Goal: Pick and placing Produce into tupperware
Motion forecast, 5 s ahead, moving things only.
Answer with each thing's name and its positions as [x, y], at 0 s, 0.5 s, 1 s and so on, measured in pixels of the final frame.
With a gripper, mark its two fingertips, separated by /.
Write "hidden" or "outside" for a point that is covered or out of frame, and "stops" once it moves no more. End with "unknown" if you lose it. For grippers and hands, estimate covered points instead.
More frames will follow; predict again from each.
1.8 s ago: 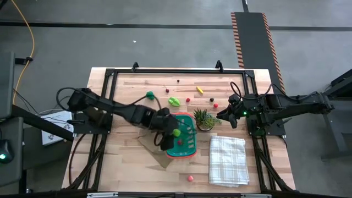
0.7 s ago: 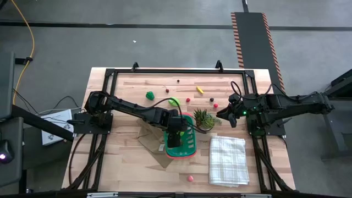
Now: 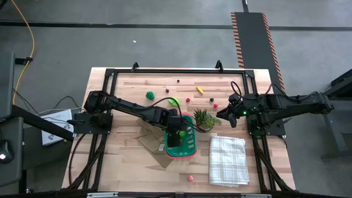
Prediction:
robot's left gripper: [179, 126]/[180, 136] [176, 127]/[176, 131] [161, 110]/[161, 111] [147, 91]/[148, 92] [140, 91]/[141, 92] [140, 82]/[141, 81] [146, 88]/[147, 88] [154, 94]/[154, 94] [154, 87]/[154, 87] [149, 90]/[151, 89] [147, 94]/[154, 88]
robot's right gripper: [216, 116]/[216, 114] [215, 116]/[216, 114] [215, 116]/[216, 114] [215, 112]/[215, 110] [213, 100]/[214, 99] [214, 89]/[215, 88] [222, 79]/[224, 77] [224, 78]/[225, 76] [222, 78]/[223, 76] [220, 80]/[221, 78] [219, 78]/[220, 76]

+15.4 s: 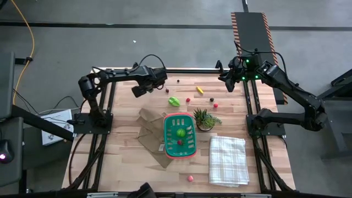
dark green toy vegetable: [150, 89] hidden hidden [157, 97] [162, 109] [169, 117] [173, 121] [173, 121] [176, 125] [177, 128] [179, 135]
robot's left gripper: [146, 90]/[152, 87] [148, 79]/[155, 79] [152, 81]/[156, 83] [159, 97]/[160, 103] [165, 111]/[165, 119] [173, 112]/[174, 121] [177, 117]/[178, 126] [175, 116]/[176, 125] [177, 122]/[179, 130] [179, 123]/[180, 131] [179, 127]/[181, 134]
robot's right gripper: [218, 78]/[219, 76] [218, 79]/[219, 76] [216, 77]/[217, 76] [213, 80]/[214, 79] [209, 87]/[209, 86] [207, 96]/[207, 94] [207, 105]/[207, 103] [213, 115]/[213, 112] [219, 116]/[219, 113] [218, 119]/[217, 116] [218, 119]/[218, 116]

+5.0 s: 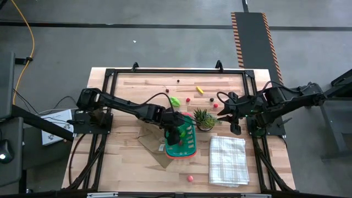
dark green toy vegetable: [179, 135] hidden hidden hidden [179, 145] stops
red toy strawberry: [180, 142] [180, 143] [180, 143] [181, 146] [182, 150] stops
robot's left gripper: [179, 127]/[181, 134] [180, 128]/[182, 135] [180, 129]/[181, 136] [181, 127]/[183, 137] [182, 128]/[184, 136] [185, 122]/[186, 132] [178, 111]/[179, 119] [167, 94]/[168, 100] [162, 79]/[163, 84] [162, 83]/[163, 86] [151, 82]/[151, 85]
robot's right gripper: [218, 119]/[218, 116] [218, 119]/[217, 116] [218, 120]/[217, 116] [218, 120]/[217, 116] [218, 120]/[218, 116] [219, 121]/[218, 118] [224, 113]/[224, 109] [217, 104]/[217, 100] [210, 102]/[210, 99] [203, 130]/[203, 127] [205, 154]/[206, 150]

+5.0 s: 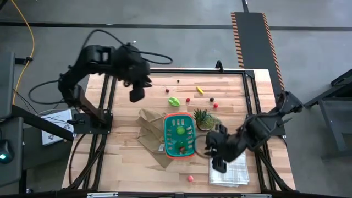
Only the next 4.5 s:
robot's left gripper: [151, 82]/[151, 85] [139, 76]/[140, 79] stops
robot's right gripper: [205, 154]/[206, 150] [202, 176]/[203, 173] [196, 189]/[197, 187] [196, 188]/[197, 185] [191, 181]/[193, 176] [186, 178]/[190, 172] [191, 192]/[196, 186] [192, 197]/[195, 191] [191, 195]/[195, 189] [192, 187]/[196, 182]

